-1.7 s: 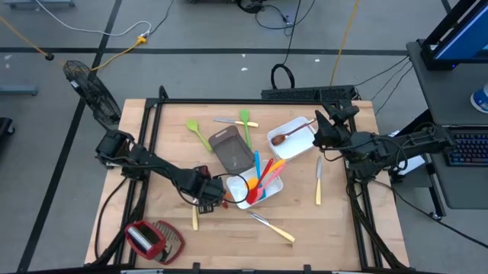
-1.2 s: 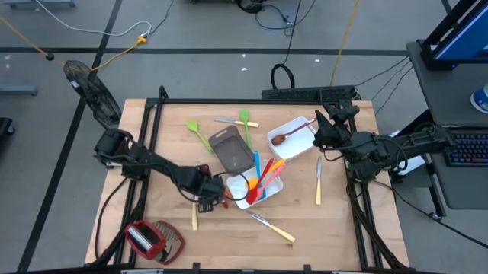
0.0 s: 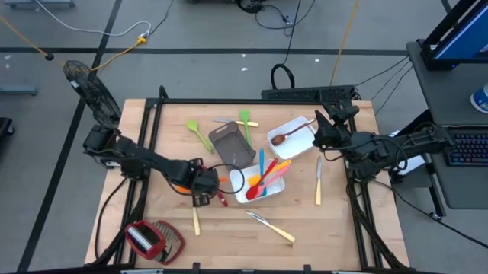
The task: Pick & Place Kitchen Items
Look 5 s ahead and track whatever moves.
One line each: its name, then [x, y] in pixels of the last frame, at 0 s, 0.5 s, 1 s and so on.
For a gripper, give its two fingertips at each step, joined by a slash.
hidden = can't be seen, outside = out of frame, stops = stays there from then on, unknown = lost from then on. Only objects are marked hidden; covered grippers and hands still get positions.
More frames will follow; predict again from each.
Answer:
orange spatula: [200, 184] [224, 162] [248, 157] [263, 170] [262, 176] [261, 179] [261, 181] stops
robot's left gripper: [207, 183]/[207, 184] [222, 161]/[223, 162] [256, 149]/[257, 150] [267, 167]/[268, 167] [265, 176]/[266, 178] [264, 174]/[267, 178] [264, 159]/[271, 167] [257, 118]/[265, 122] [247, 99]/[254, 103] [241, 90]/[248, 93] [242, 98]/[249, 102]
robot's right gripper: [316, 110]/[322, 103] [316, 110]/[322, 103] [317, 110]/[323, 103] [317, 110]/[323, 103] [316, 110]/[322, 103] [316, 110]/[322, 103] [316, 110]/[321, 103] [311, 112]/[317, 105] [312, 110]/[318, 103] [310, 105]/[316, 98] [311, 99]/[318, 91]

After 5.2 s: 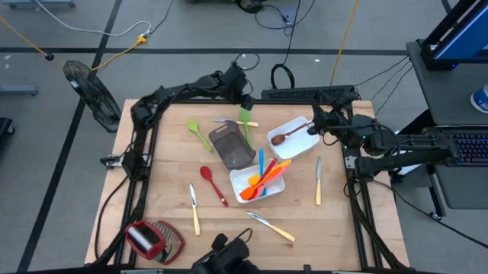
green spatula: [246, 126] [246, 126] [246, 126] [247, 126] [247, 127] [244, 127] [243, 120] [245, 108] [258, 108] [271, 109] [282, 121]
robot's left gripper: [243, 100]/[250, 104] [240, 107]/[247, 111] [236, 111]/[244, 113] [238, 112]/[246, 114] [240, 114]/[246, 115] [243, 114]/[243, 114] [244, 107]/[245, 107] [246, 88]/[246, 88] [247, 61]/[247, 61] [267, 68]/[267, 68] [284, 94]/[284, 94]
robot's right gripper: [312, 98]/[318, 91] [311, 98]/[319, 91] [311, 98]/[318, 91] [312, 98]/[318, 91] [311, 98]/[318, 91] [312, 98]/[318, 91] [312, 98]/[318, 91] [312, 98]/[318, 91] [311, 98]/[319, 91] [301, 108]/[308, 100] [298, 144]/[300, 135]

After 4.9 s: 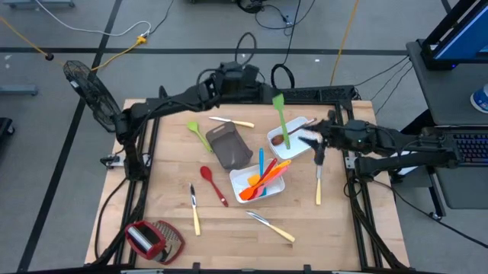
green spatula: [281, 118] [286, 132] [290, 143] [289, 145] [288, 147] [286, 154] [285, 157] [285, 159] [285, 157] [286, 153] [288, 150]
robot's left gripper: [281, 89]/[281, 89] [288, 109]/[288, 109] [291, 115]/[291, 115] [291, 119]/[291, 119] [291, 119]/[291, 119] [287, 128]/[287, 128] [289, 132]/[290, 132] [289, 133]/[289, 133] [287, 133]/[287, 133] [287, 136]/[288, 136] [273, 127]/[277, 131]
robot's right gripper: [299, 136]/[302, 127] [300, 162]/[298, 154] [298, 168]/[295, 161] [290, 174]/[287, 166] [289, 170]/[288, 170] [292, 171]/[291, 168] [291, 173]/[288, 162] [287, 178]/[283, 166] [280, 177]/[278, 168] [280, 171]/[280, 170] [290, 159]/[290, 158]

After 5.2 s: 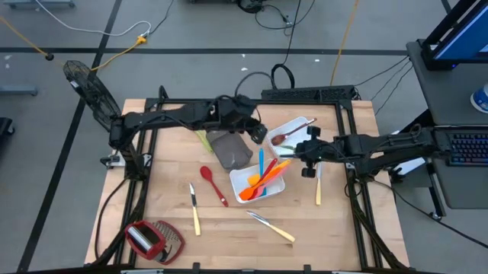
green spatula: [292, 149] [281, 146] [273, 156] [272, 159] [265, 166] [261, 175] [259, 177] [265, 173] [277, 166] [276, 166] [273, 168]
robot's left gripper: [260, 122]/[264, 125] [238, 120]/[243, 123] [228, 127]/[233, 131] [232, 145]/[236, 148] [236, 148]/[239, 152] [236, 148]/[239, 153] [237, 152]/[239, 157] [238, 152]/[241, 156] stops
robot's right gripper: [294, 152]/[294, 151] [288, 131]/[287, 131] [279, 142]/[278, 142] [279, 144]/[279, 144] [270, 146]/[270, 146] [267, 157]/[267, 157] [263, 158]/[263, 157] [268, 170]/[267, 169] [287, 167]/[287, 165] [299, 158]/[299, 157] [290, 163]/[290, 161]

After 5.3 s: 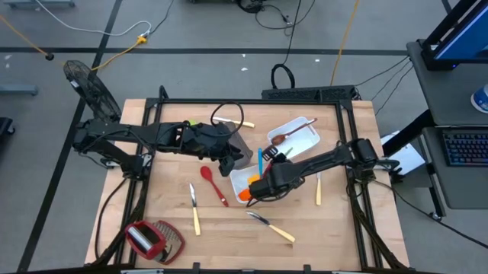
robot's left gripper: [241, 150]/[244, 155] [241, 150]/[244, 155] [239, 143]/[242, 147] [236, 124]/[240, 128] [234, 118]/[238, 120] [217, 126]/[222, 126] [207, 150]/[213, 149] [210, 176]/[216, 174] [208, 187]/[214, 186] [208, 188]/[214, 186] [212, 187]/[217, 184]
robot's right gripper: [285, 157]/[283, 155] [287, 157]/[282, 152] [288, 154]/[288, 149] [302, 141]/[302, 141] [322, 127]/[322, 127] stops

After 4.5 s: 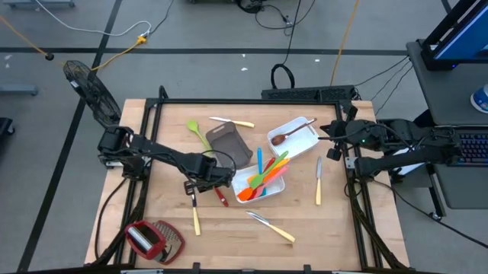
red spoon: [212, 183] [212, 183] [212, 183] [213, 184] [210, 177] [221, 152] [231, 127] [235, 109] [233, 106] [236, 109] [241, 111]
robot's left gripper: [208, 188]/[214, 186] [212, 187]/[217, 184] [213, 189]/[218, 187] [210, 188]/[211, 188] [212, 180]/[212, 180] [222, 162]/[223, 162] [242, 131]/[242, 131] [240, 111]/[240, 111] [237, 107]/[237, 107] [239, 110]/[240, 110] [246, 114]/[246, 114]
robot's right gripper: [320, 127]/[320, 127] [320, 127]/[320, 127] [320, 127]/[320, 126] [319, 126]/[319, 126] [317, 124]/[317, 124] [316, 123]/[316, 123] [314, 122]/[314, 122] [280, 133]/[282, 127] [256, 133]/[260, 122] [248, 128]/[253, 119] [250, 123]/[255, 115]

